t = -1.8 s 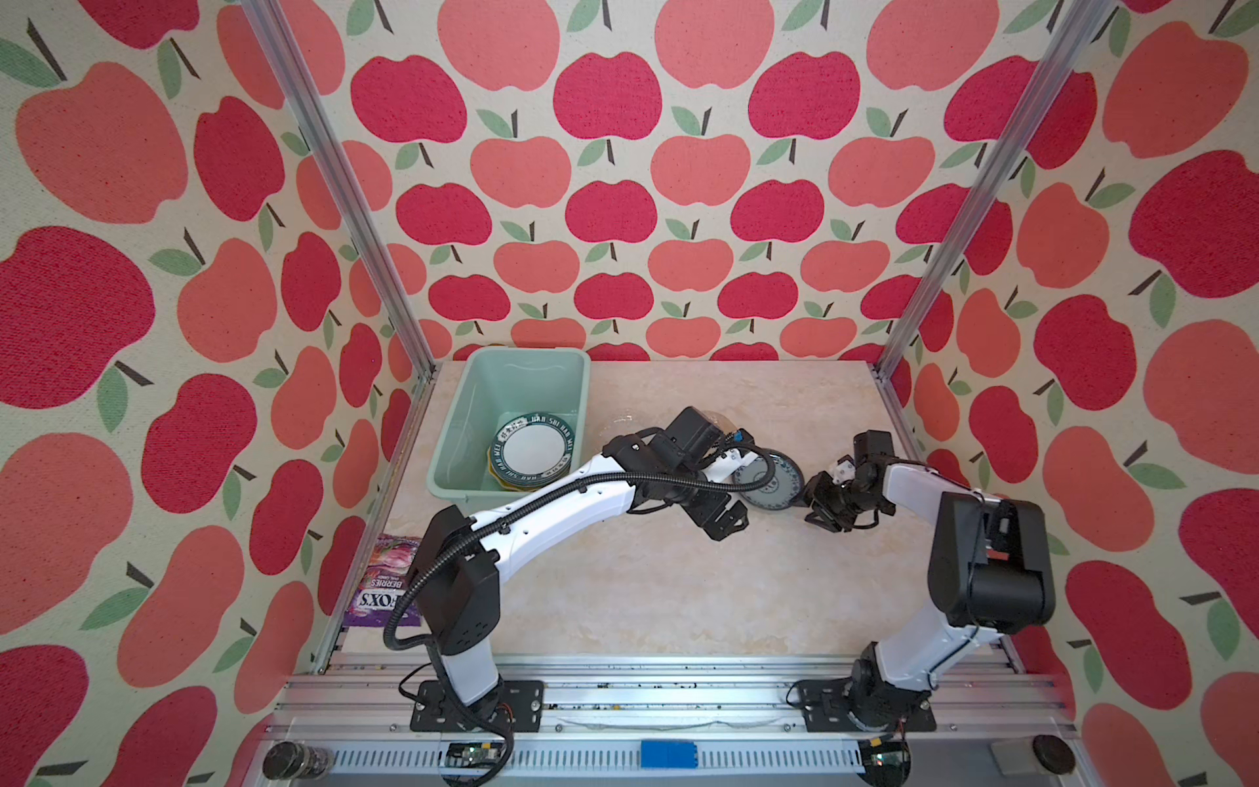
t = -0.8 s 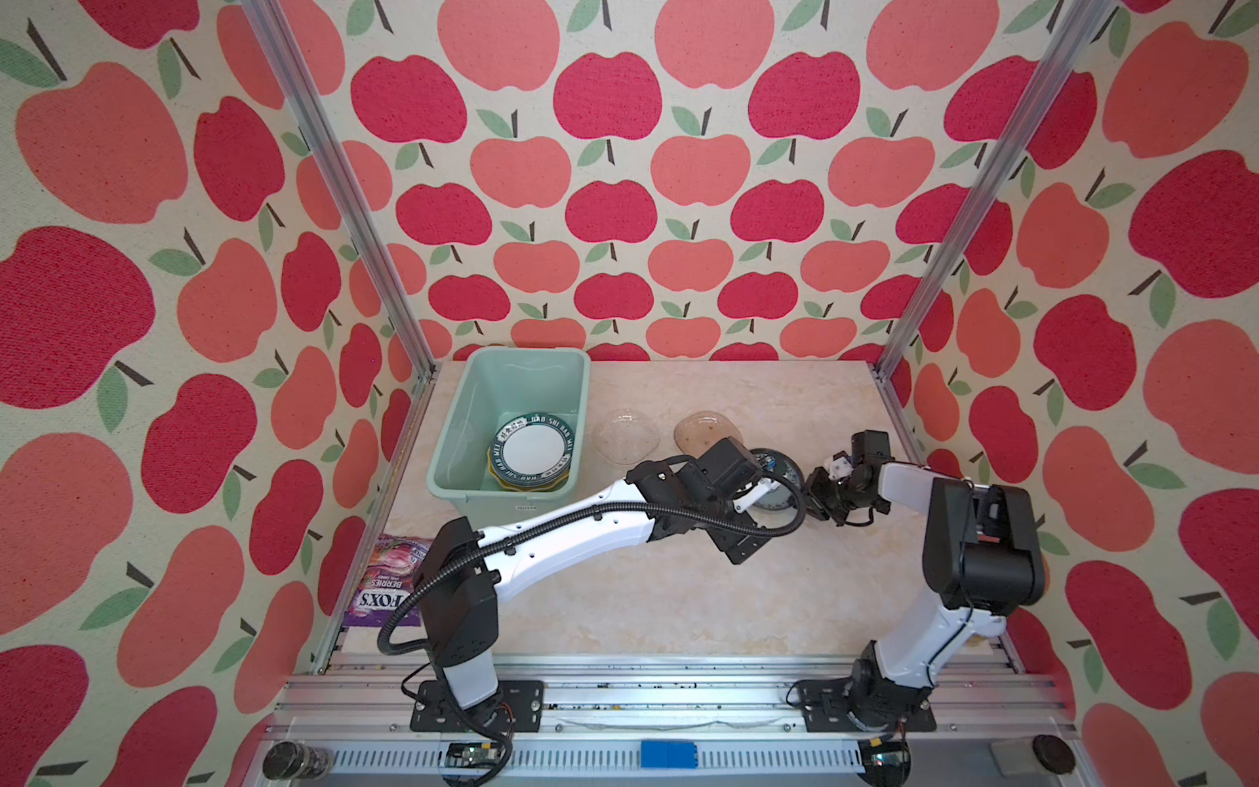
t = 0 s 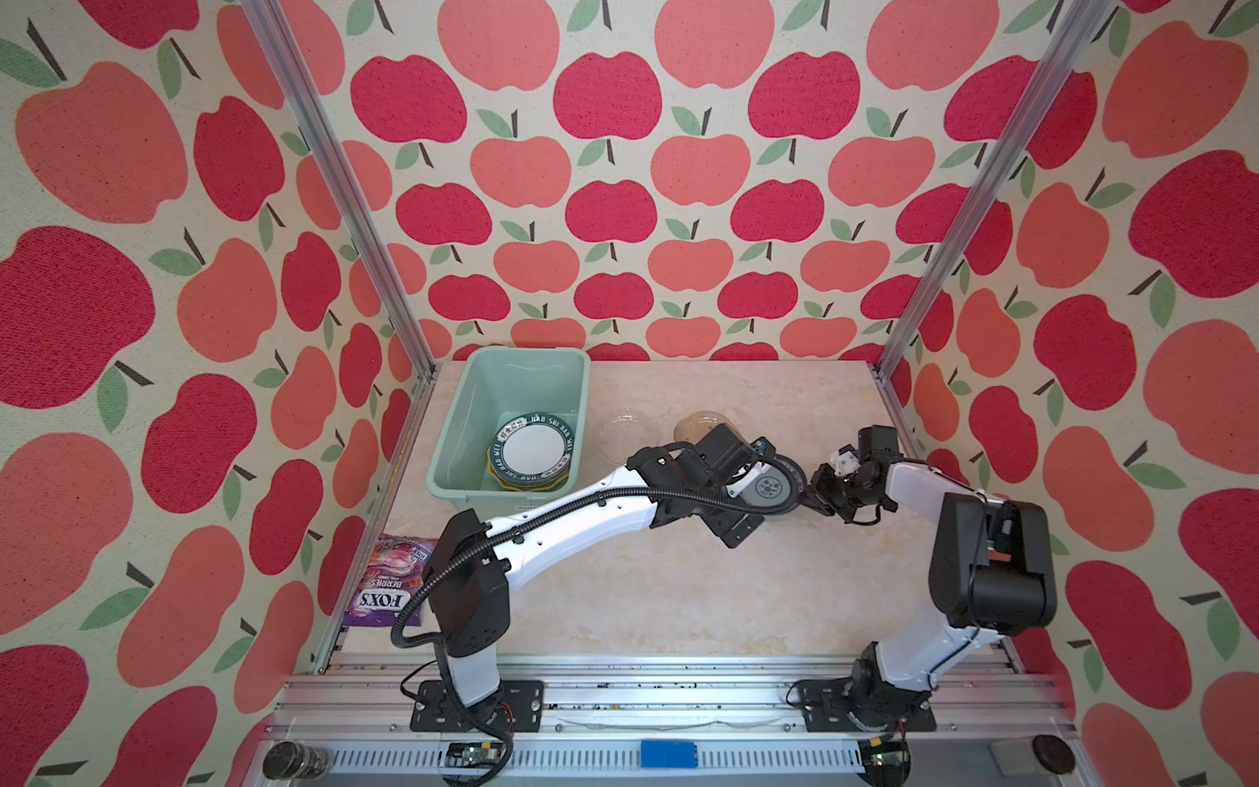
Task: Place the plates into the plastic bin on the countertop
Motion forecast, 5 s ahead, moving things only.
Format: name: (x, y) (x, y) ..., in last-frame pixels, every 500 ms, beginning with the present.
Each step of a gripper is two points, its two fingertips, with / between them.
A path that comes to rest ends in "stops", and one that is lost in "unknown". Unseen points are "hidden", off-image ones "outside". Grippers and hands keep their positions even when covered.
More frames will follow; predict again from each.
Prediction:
blue patterned plate: (771, 484) (777, 466) (749, 443) (732, 435) (713, 423) (655, 386) (525, 373) (519, 393) (523, 413) (529, 426) (532, 438)
left gripper: (761, 525)/(738, 547) (716, 462)/(704, 482) (708, 435)/(706, 447) (709, 424)/(706, 434) (683, 413)/(683, 419) (624, 382)/(624, 388) (504, 387)/(508, 393) (499, 408)/(502, 414) (506, 428)/(508, 434) (521, 444)/(523, 450) (529, 456)/(531, 462)
right gripper: (797, 496)/(801, 502) (809, 478)/(811, 484) (784, 456)/(785, 462) (769, 448)/(770, 455) (769, 441)/(774, 452) (769, 422)/(784, 440) (771, 412)/(787, 431) stops

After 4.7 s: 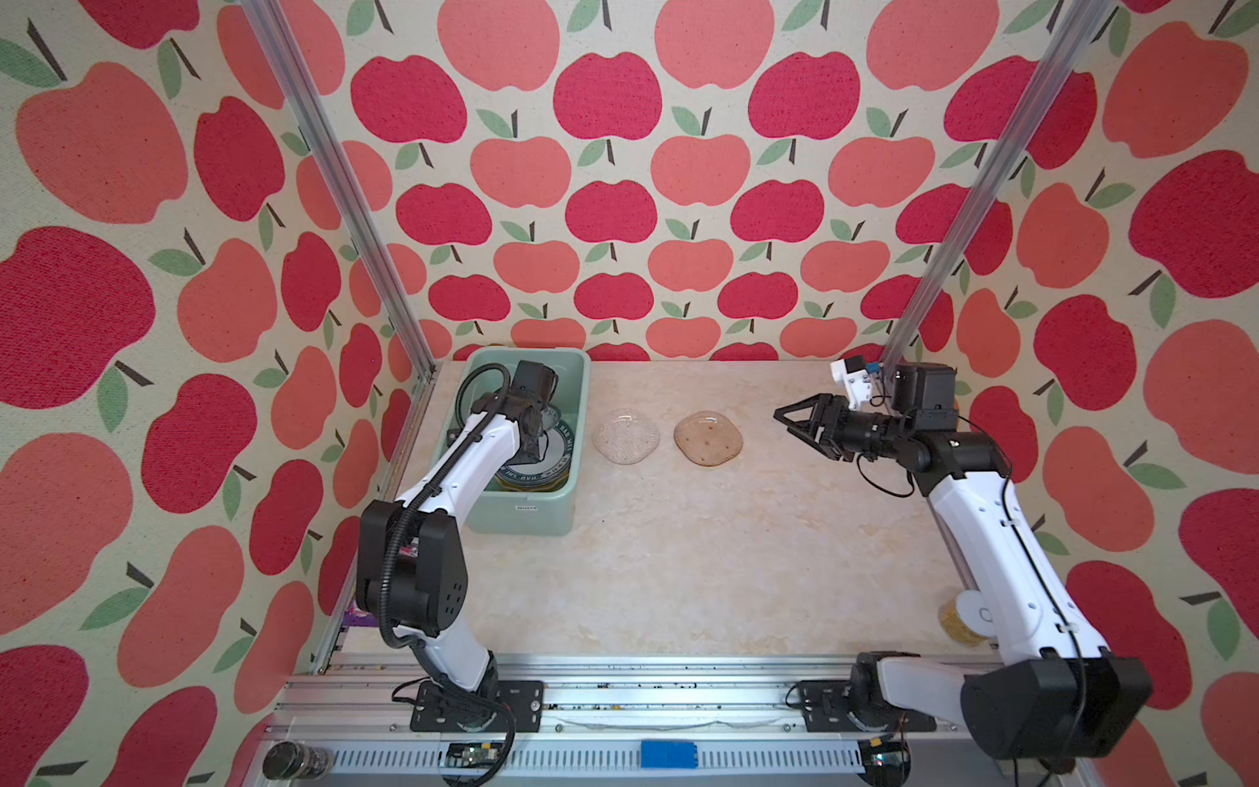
left gripper: (527, 451)/(529, 456) (531, 460)/(533, 466) (535, 464)/(537, 470) (541, 464)/(543, 471) (545, 464)/(546, 474) (544, 462)/(539, 473) (543, 460)/(531, 472) (575, 427)/(569, 447) (610, 408)/(606, 435) (658, 451)/(637, 475) (669, 462)/(648, 485)
right gripper: (773, 411)/(789, 431) (775, 411)/(791, 431) (775, 411)/(791, 431) (776, 412)/(792, 432) (777, 413)/(793, 433) (778, 414)/(794, 434) (779, 415)/(795, 435) (762, 434)/(784, 453) (746, 448)/(773, 467) (740, 443)/(764, 461) (735, 448)/(753, 463)

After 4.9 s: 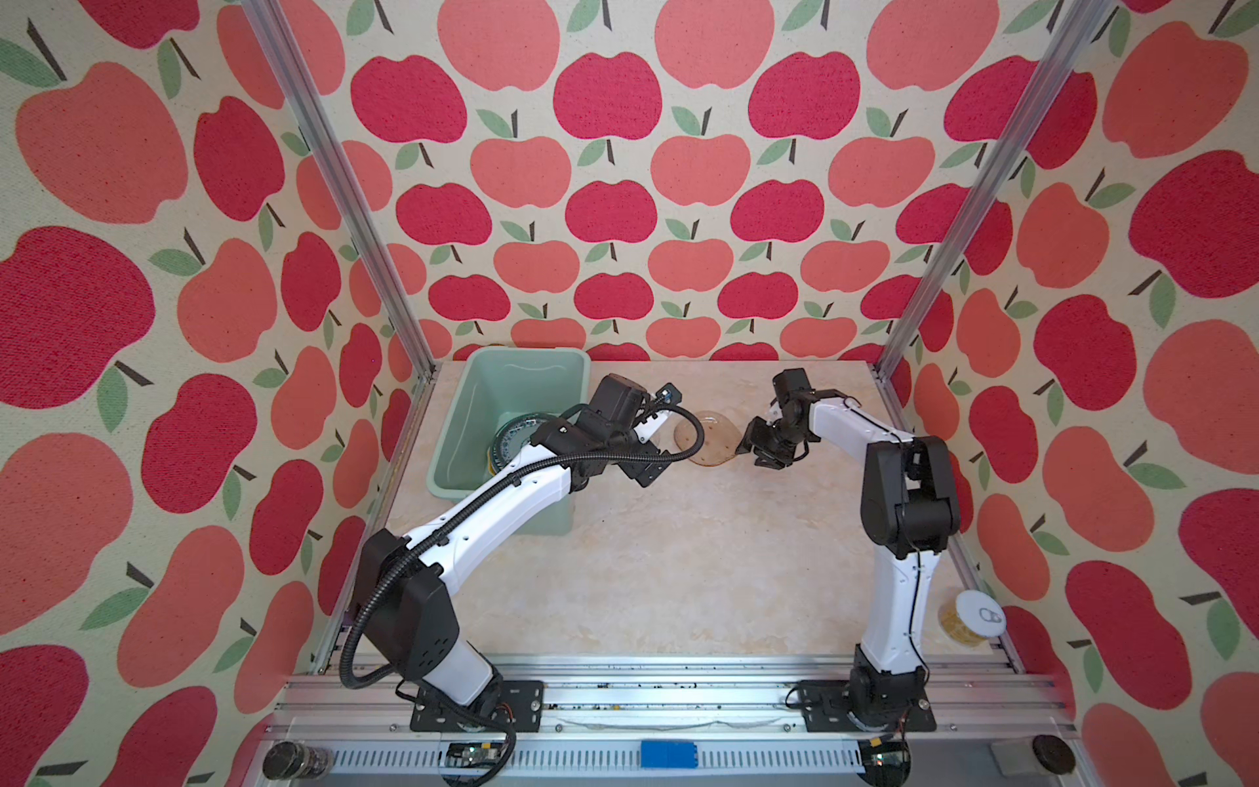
brown glass plate: (708, 437) (707, 438) (704, 441) (712, 437) (701, 422) (682, 425) (677, 427) (669, 424) (549, 409) (521, 423) (527, 433)
left gripper: (669, 462)/(647, 486) (669, 458)/(649, 480) (663, 447)/(647, 470) (655, 427)/(643, 456) (644, 399)/(637, 417) (652, 402)/(649, 415) (652, 412)/(651, 420) (642, 416)/(642, 422) (535, 424)/(539, 430) (502, 435)/(504, 441) (511, 447)/(515, 451)
right gripper: (736, 449)/(755, 464) (732, 447)/(743, 457) (730, 447)/(734, 453) (742, 443)/(744, 449) (737, 421)/(739, 427) (718, 420)/(720, 426) (712, 421)/(714, 428) (709, 420)/(713, 430) (713, 400)/(719, 412) stops

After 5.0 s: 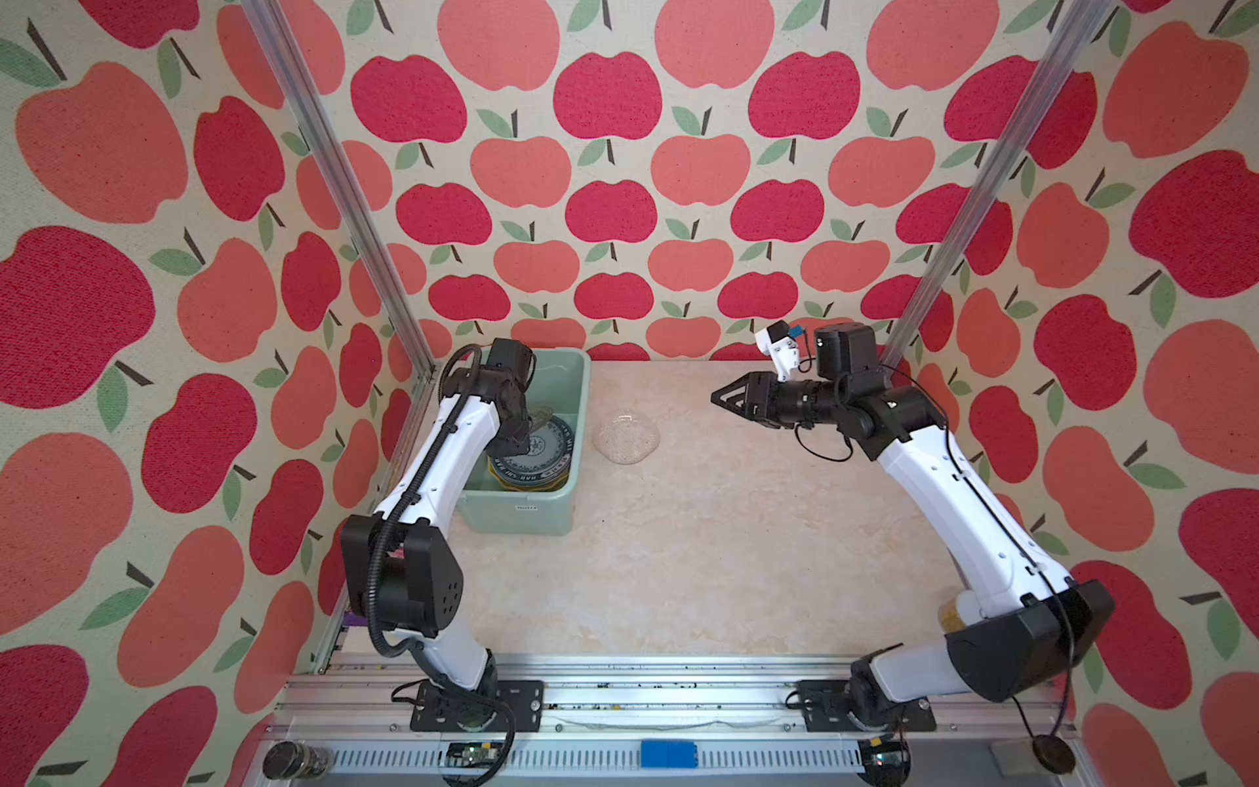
left gripper: (511, 447)/(515, 451) (522, 452)/(526, 456) (527, 454)/(531, 458) (530, 457)/(534, 461) (535, 459)/(536, 464) (542, 461)/(531, 469) (547, 459)/(524, 466) (580, 442)/(557, 458) (612, 425)/(591, 451) (635, 423)/(612, 454) (639, 430)/(615, 460)
right gripper: (710, 393)/(718, 405) (719, 392)/(726, 403) (722, 392)/(730, 401) (724, 392)/(731, 401) (726, 392)/(732, 401) (726, 392)/(732, 402) (726, 398)/(733, 408) (703, 407)/(717, 419) (681, 416)/(702, 430) (663, 425)/(687, 441) (654, 434)/(669, 446)

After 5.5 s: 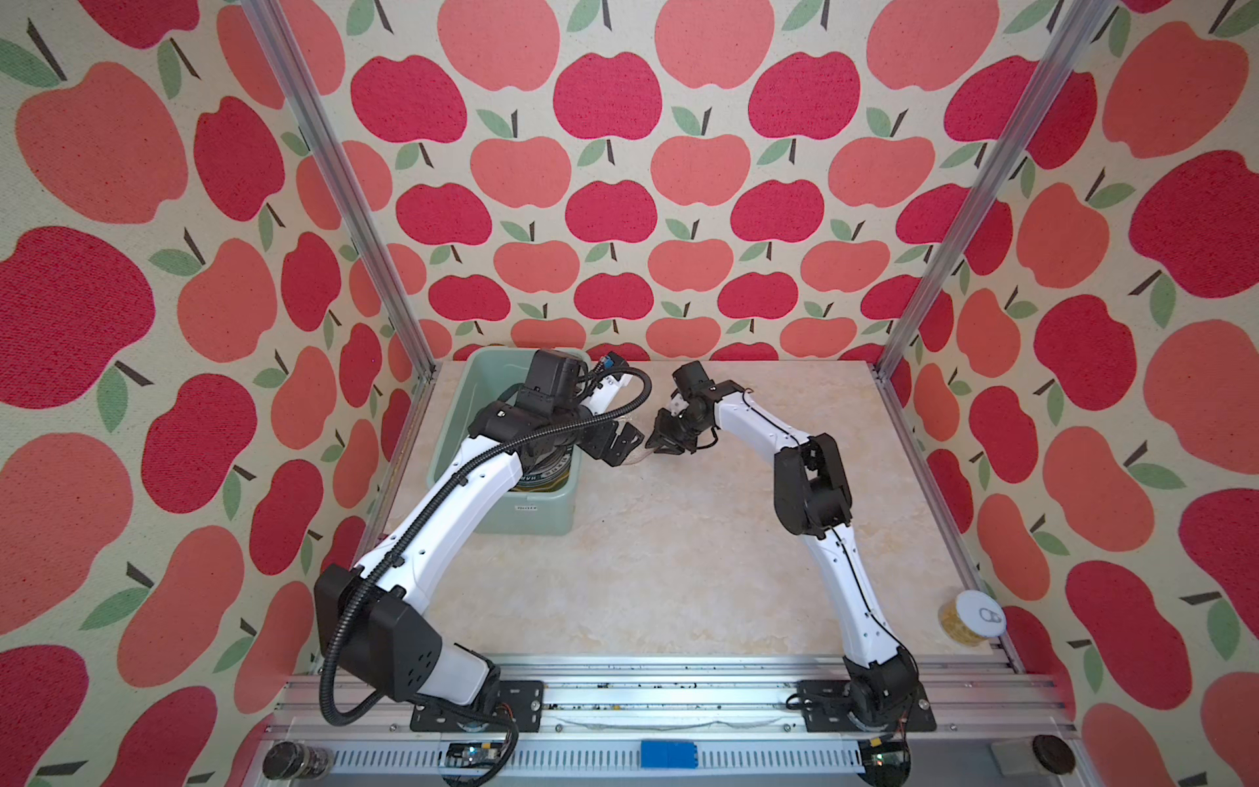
clear glass plate: (620, 439) (621, 440) (637, 431) (642, 425) (627, 426) (612, 425) (603, 421) (529, 401) (519, 409) (524, 422) (528, 433)
left gripper: (643, 437)/(618, 466) (639, 433)/(614, 464) (618, 416)/(600, 447) (599, 415)/(588, 442) (591, 420)/(586, 438) (584, 416)/(583, 427) (572, 414)/(571, 423) (510, 419)/(513, 425) (494, 427)/(498, 433) (502, 442)/(506, 446) (508, 451)/(512, 455)
right gripper: (645, 443)/(651, 451) (648, 443)/(652, 449) (667, 429)/(670, 434) (677, 418)/(679, 424) (664, 415)/(666, 422) (651, 412)/(653, 421) (650, 410)/(653, 421) (667, 399)/(679, 409) (679, 399)/(694, 411) stops

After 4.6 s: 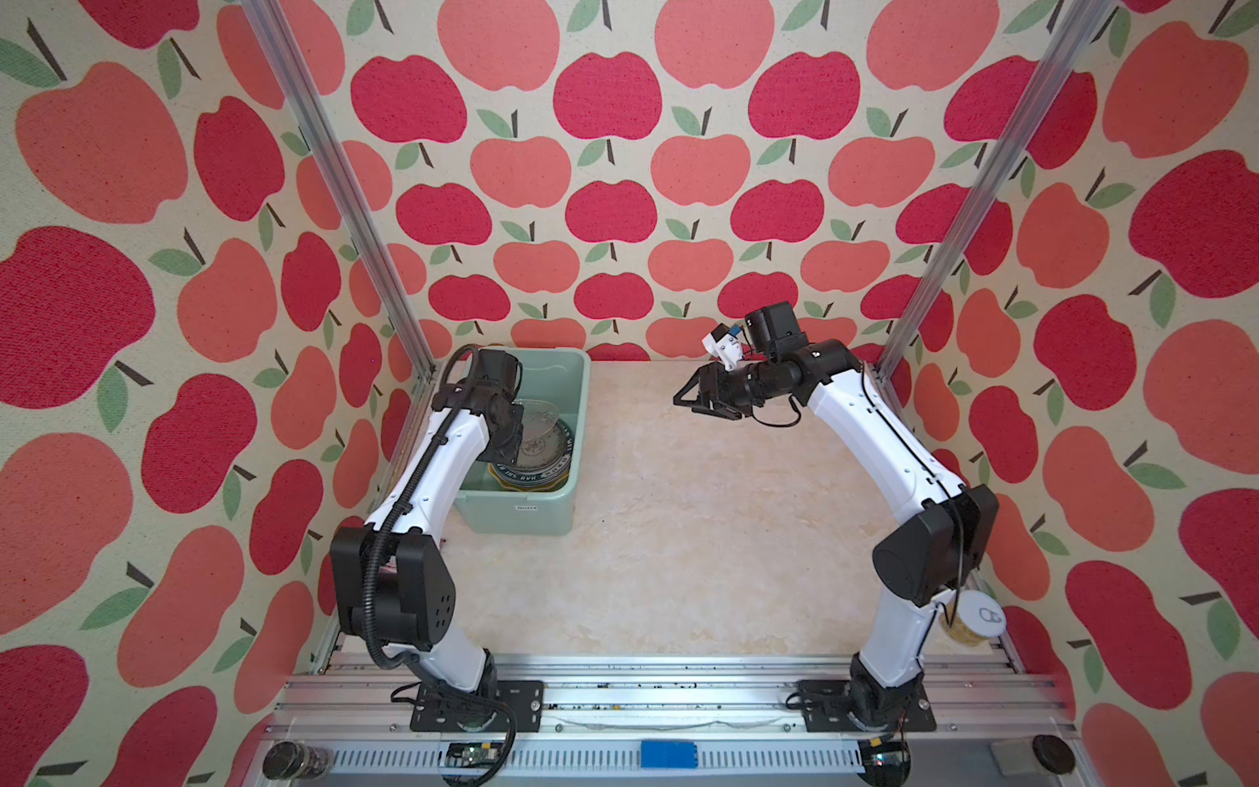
left gripper: (504, 445)/(508, 449) (510, 453)/(513, 456) (513, 456)/(517, 461) (513, 458)/(519, 464) (518, 460)/(513, 467) (523, 455)/(505, 467) (513, 425)/(494, 453) (518, 383)/(496, 414) (478, 409)/(475, 446) (456, 436)/(460, 472) (450, 453)/(454, 486)
right gripper: (673, 397)/(690, 411) (681, 395)/(698, 409) (684, 395)/(702, 409) (686, 395)/(702, 409) (687, 395)/(702, 409) (685, 392)/(703, 406) (686, 380)/(706, 394) (687, 362)/(709, 378) (669, 375)/(690, 393) (617, 399)/(628, 425) (570, 421)/(570, 453)

